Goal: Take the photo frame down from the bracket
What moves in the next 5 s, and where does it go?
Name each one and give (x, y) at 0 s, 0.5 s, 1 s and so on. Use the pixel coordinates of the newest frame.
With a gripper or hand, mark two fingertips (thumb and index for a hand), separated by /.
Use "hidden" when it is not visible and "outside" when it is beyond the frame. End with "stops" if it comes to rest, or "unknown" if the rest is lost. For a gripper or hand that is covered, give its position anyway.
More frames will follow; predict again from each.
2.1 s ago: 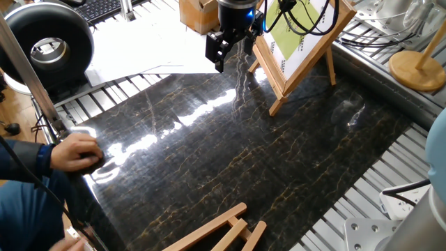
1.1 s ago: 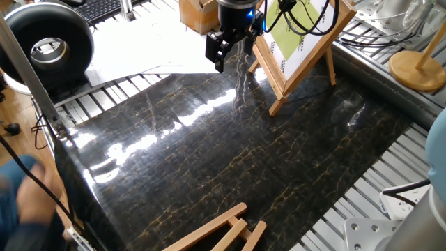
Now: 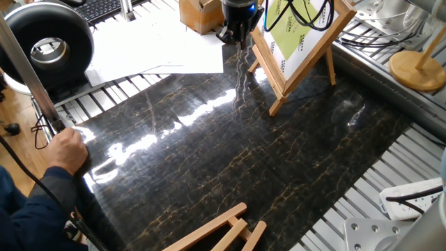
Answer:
glass jar: hidden hidden hidden hidden hidden hidden hidden hidden hidden (5, 234) (11, 222)
hand on the left: outside outside outside outside outside outside outside outside (3, 240)/(10, 228) (9, 223)/(20, 216) (19, 201)/(32, 195)
hand on the right: (61, 135)/(72, 129) (61, 136)/(72, 130) (61, 136)/(72, 129) (61, 135)/(72, 129) (61, 135)/(72, 129) (38, 136)/(51, 129) outside outside outside (12, 239)/(29, 223) (14, 236)/(37, 215)
gripper: (240, 47)/(240, 47) (242, 45)/(242, 45) (255, 26)/(256, 25) (259, 12)/(259, 12) (256, 8)/(257, 8) (250, 4)/(251, 4) outside outside outside outside outside

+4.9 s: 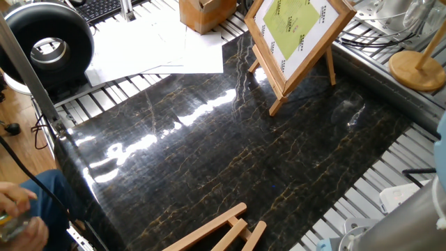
wooden photo frame: (296, 22) (296, 22) (296, 22) (296, 22) (296, 22) (296, 22) (296, 22) (296, 22) (296, 22) (296, 22) (305, 33)
glass jar: (10, 226) (13, 204) hidden hidden hidden hidden hidden hidden hidden (155, 125) (157, 128)
yellow jar lid: (3, 211) (36, 144) (77, 144) (77, 144) (77, 144) (77, 144) (76, 144) (67, 138) (89, 124) (132, 106) (152, 101)
hand on the left: (15, 213)/(26, 207) (35, 152)/(56, 146) (74, 138)/(94, 142) (73, 137)/(94, 142) (73, 137)/(94, 142) (75, 137)/(94, 142) (73, 138)/(92, 141) (63, 135)/(81, 133) (86, 130)/(103, 119) (130, 123)/(148, 101) (150, 122)/(169, 97)
hand on the right: (17, 239)/(36, 219) (6, 224)/(43, 199) outside outside outside outside outside outside outside (208, 115)/(228, 110) (245, 117)/(264, 114)

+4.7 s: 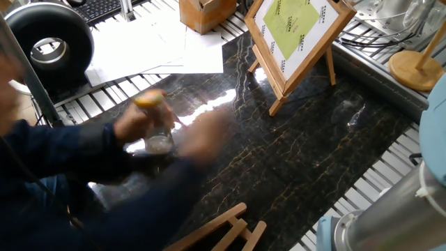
wooden photo frame: (296, 22) (310, 40) (325, 59) (326, 59) (326, 59) (326, 59) (326, 59) (326, 60) (327, 60) (321, 53) (318, 50)
glass jar: (155, 125) (158, 129) (161, 132) (161, 132) (159, 138) stops
yellow jar lid: (149, 98) (155, 104) (160, 109) (160, 108) (157, 117) (155, 125) (155, 125) (156, 125) stops
hand on the left: (148, 121)/(166, 94) (152, 123)/(171, 99) (155, 125)/(176, 103) (155, 125)/(176, 103) (151, 136)/(174, 110) (149, 145)/(172, 116) (149, 146)/(173, 117) (149, 145)/(174, 117) (149, 143)/(175, 115) stops
hand on the right: (208, 115)/(228, 110) (270, 118)/(287, 117) (332, 121)/(347, 123) (332, 121)/(355, 130) (226, 161)/(241, 163) (146, 190)/(152, 185) (145, 189)/(151, 184) (177, 170)/(191, 169) (258, 137)/(288, 143) (295, 121)/(330, 127) (261, 127)/(284, 129)
gripper: outside outside outside outside (335, 9)/(348, 3) (341, 16)/(355, 11) (344, 19)/(358, 13) (346, 21)/(359, 15) (347, 21)/(361, 16) (353, 16)/(367, 11) (354, 18)/(368, 13)

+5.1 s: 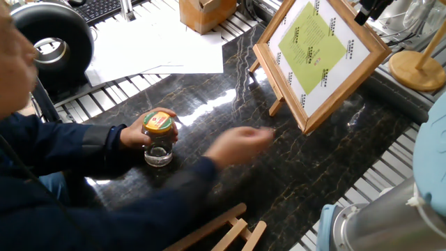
wooden photo frame: (318, 50) (318, 50) (317, 50) (315, 49) (312, 48) (310, 48) (307, 48) (303, 49) (302, 46) (297, 42) (279, 40)
wooden easel with ledge: (295, 47) (295, 47) (295, 47) (295, 47) (295, 47) (295, 47) (290, 47) (286, 47) stops
glass jar: (158, 142) (158, 142) (158, 142) (158, 142) (158, 142) (146, 147) (85, 176) (25, 205) (6, 210) (1, 207) hidden
yellow jar lid: (157, 122) (157, 123) (157, 123) (157, 123) (157, 123) (145, 129) (83, 160) (22, 190) (3, 195) (0, 192) hidden
hand on the left: (150, 141)/(176, 114) (150, 143)/(176, 115) (150, 143)/(176, 115) (150, 143)/(175, 115) (150, 143)/(175, 116) (137, 148)/(164, 122) (76, 168)/(107, 156) (14, 188)/(50, 189) (3, 193)/(24, 206) (2, 201)/(11, 209) (1, 201)/(6, 197)
hand on the right: (254, 130)/(273, 131) (193, 159)/(208, 157) (174, 170)/(182, 165) (170, 172)/(176, 166) (169, 172)/(175, 166) (156, 176)/(164, 169) (93, 200)/(107, 187) (29, 224)/(51, 204) (10, 229)/(29, 210) (4, 227)/(20, 213) outside
gripper: (354, 19)/(368, 14) (349, 21)/(363, 16) (341, 23)/(354, 18) (337, 22)/(350, 18) (328, 21)/(340, 18) (321, 18)/(333, 16) (314, 15)/(326, 15) (313, 15)/(320, 15) (316, 12)/(316, 12) (309, 5)/(309, 5) outside

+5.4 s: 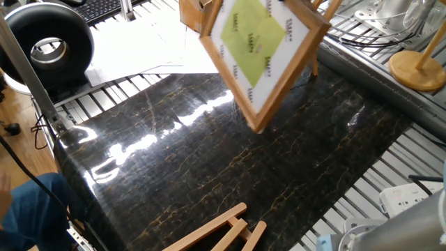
wooden photo frame: (259, 39) (236, 42) (221, 47) (213, 58) (244, 59) (255, 56) (254, 53) (207, 74) (163, 98) (168, 109) (169, 135)
hand on the left: (2, 192)/(7, 176) outside outside outside outside outside outside outside (97, 151)/(95, 144) stops
hand on the right: outside outside outside (15, 211)/(30, 198) (19, 212)/(34, 200) (30, 195)/(45, 183) (107, 199)/(122, 190) (133, 207)/(145, 201) (136, 211)/(144, 207) stops
gripper: outside (254, 1)/(255, 1) (235, 7)/(235, 7) (229, 19)/(230, 20) (260, 24)/(260, 24) (266, 22)/(266, 22) (263, 20)/(264, 20) (218, 33)/(219, 33) (175, 65)/(175, 65) (180, 80)/(181, 80) (181, 96)/(182, 96)

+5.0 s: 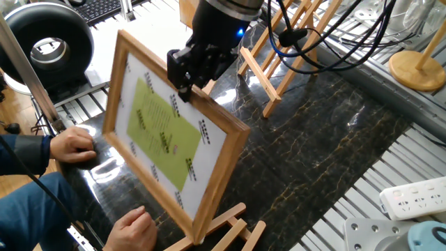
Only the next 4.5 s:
wooden photo frame: (169, 135) (151, 153) (147, 159) (141, 166) (142, 169) (142, 172) (145, 172) (146, 173) (138, 181) (131, 187)
light wooden easel: (223, 234) (223, 234) (228, 235) (233, 238) (233, 238) (234, 238) (236, 239) (237, 240) stops
hand on the left: (95, 154)/(93, 146) (88, 153)/(91, 143) (85, 146)/(88, 136) (81, 137)/(85, 127) (78, 129)/(84, 118) (77, 118)/(82, 116) (76, 118)/(84, 120) (76, 118)/(85, 121) (75, 118)/(82, 115) (72, 118)/(79, 113)
hand on the right: (136, 211)/(144, 208) (124, 215)/(132, 213) outside outside outside outside outside outside outside outside
gripper: (181, 96)/(182, 96) (165, 109)/(165, 109) (161, 119)/(161, 119) (151, 127)/(151, 127) (152, 133)/(153, 133) (160, 135)/(160, 134) (162, 133)/(163, 133) (165, 134)/(165, 134) (151, 139)/(151, 139) (144, 141)/(145, 141)

